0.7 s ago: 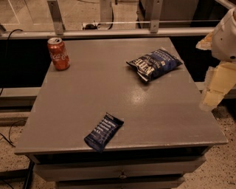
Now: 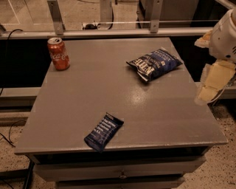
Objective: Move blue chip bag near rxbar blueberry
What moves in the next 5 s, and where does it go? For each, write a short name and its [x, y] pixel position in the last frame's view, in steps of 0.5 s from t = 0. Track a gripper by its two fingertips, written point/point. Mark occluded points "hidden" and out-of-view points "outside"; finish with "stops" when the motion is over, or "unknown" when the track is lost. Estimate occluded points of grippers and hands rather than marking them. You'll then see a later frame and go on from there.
blue Kettle chip bag: [155, 65] [155, 65] [155, 65] [154, 64] [153, 64] [152, 63] [148, 62] [143, 62] [140, 65] [138, 71] [139, 81]
robot gripper with yellow fingers: [199, 102]/[196, 44] [187, 92]/[190, 43] [175, 82]/[184, 42] [166, 74]/[178, 43] [163, 72]/[173, 48] [160, 70]/[168, 52] [157, 64]/[163, 53] [155, 58]/[159, 52] [152, 60]/[157, 53] [151, 64]/[155, 57] [153, 72]/[157, 65]

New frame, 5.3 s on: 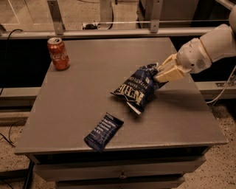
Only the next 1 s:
blue Kettle chip bag: [139, 87] [137, 94] [134, 101]
robot gripper with yellow fingers: [155, 78]/[158, 70] [154, 90]/[154, 75] [153, 102]/[150, 80]

